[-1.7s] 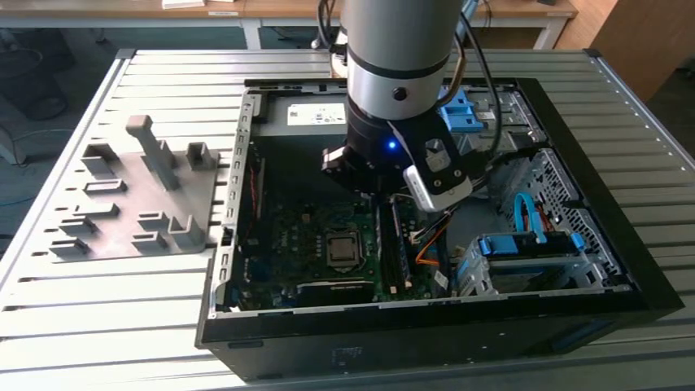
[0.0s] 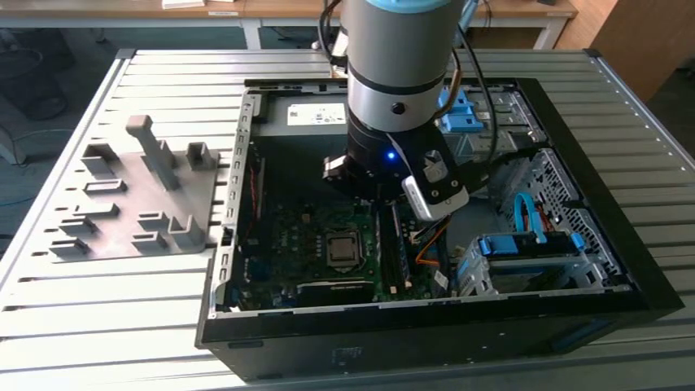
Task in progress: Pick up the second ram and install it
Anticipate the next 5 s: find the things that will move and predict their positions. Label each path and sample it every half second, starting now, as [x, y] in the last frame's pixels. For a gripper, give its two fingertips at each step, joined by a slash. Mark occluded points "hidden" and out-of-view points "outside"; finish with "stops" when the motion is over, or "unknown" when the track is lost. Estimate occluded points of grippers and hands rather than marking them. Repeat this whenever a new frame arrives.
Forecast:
RAM stick: [380, 232] [380, 236] [381, 238] [382, 240] [384, 243] [385, 246] stops
gripper: [379, 211]/[376, 211] [379, 215]/[376, 215] [379, 218]/[376, 218] [381, 222]/[378, 222] [381, 226]/[378, 226] [383, 229]/[380, 229] stops

